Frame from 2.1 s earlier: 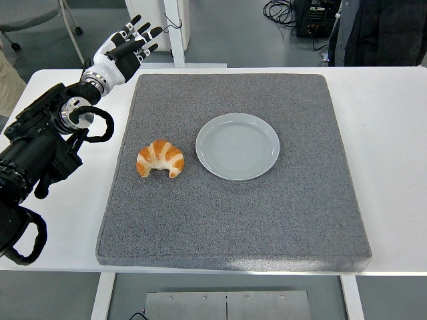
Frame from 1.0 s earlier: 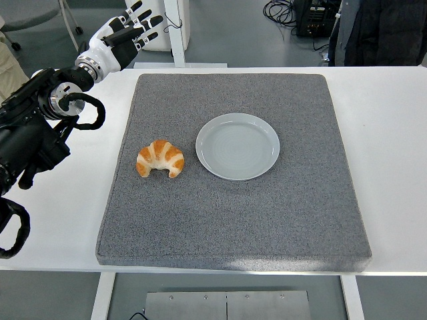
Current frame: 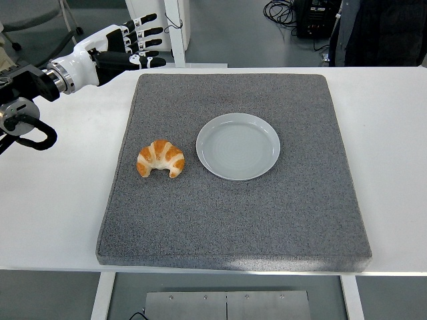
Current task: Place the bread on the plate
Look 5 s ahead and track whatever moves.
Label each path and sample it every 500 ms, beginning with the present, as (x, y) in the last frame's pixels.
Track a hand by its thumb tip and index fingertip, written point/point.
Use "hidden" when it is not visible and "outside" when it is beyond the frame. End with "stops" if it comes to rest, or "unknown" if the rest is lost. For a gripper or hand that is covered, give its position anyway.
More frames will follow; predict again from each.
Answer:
croissant bread: (160, 157) (160, 157) (160, 157) (160, 157) (160, 157) (160, 157) (160, 157) (161, 157) (161, 146) (159, 124) (154, 109)
five-fingered robot hand: (166, 63)/(157, 15) (155, 112)/(160, 48) (149, 137)/(168, 72) (153, 159)/(175, 99) (156, 171)/(176, 113) (159, 177)/(178, 119) (165, 175)/(182, 119) (164, 172)/(180, 118) (168, 160)/(181, 131) (165, 137)/(178, 115) (161, 122)/(173, 98)

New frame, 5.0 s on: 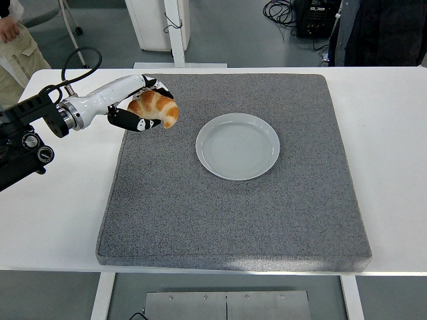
croissant bread: (154, 109) (158, 91) (173, 58) (201, 45) (237, 66) (255, 97) (255, 126) (246, 141) (243, 145) stops
five-fingered robot hand: (161, 122)/(173, 98) (165, 105)/(178, 80) (180, 73)/(197, 48) (206, 61)/(227, 38) (240, 81)/(262, 61) (256, 111)/(279, 93) (257, 138)/(277, 122) (248, 151)/(267, 137) (244, 155)/(262, 140) (242, 157)/(264, 134) (237, 148)/(273, 96)

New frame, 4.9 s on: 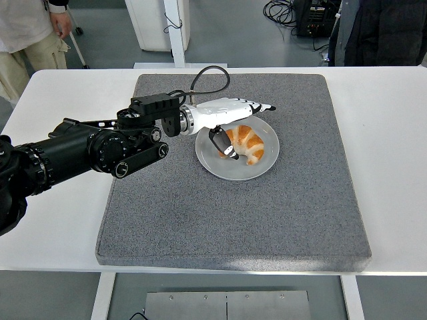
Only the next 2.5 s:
five-fingered robot hand: (238, 158)/(276, 108) (233, 112)/(262, 51) (218, 56)/(213, 1) (190, 26)/(174, 0) (156, 13)/(133, 0) (159, 19)/(129, 0)

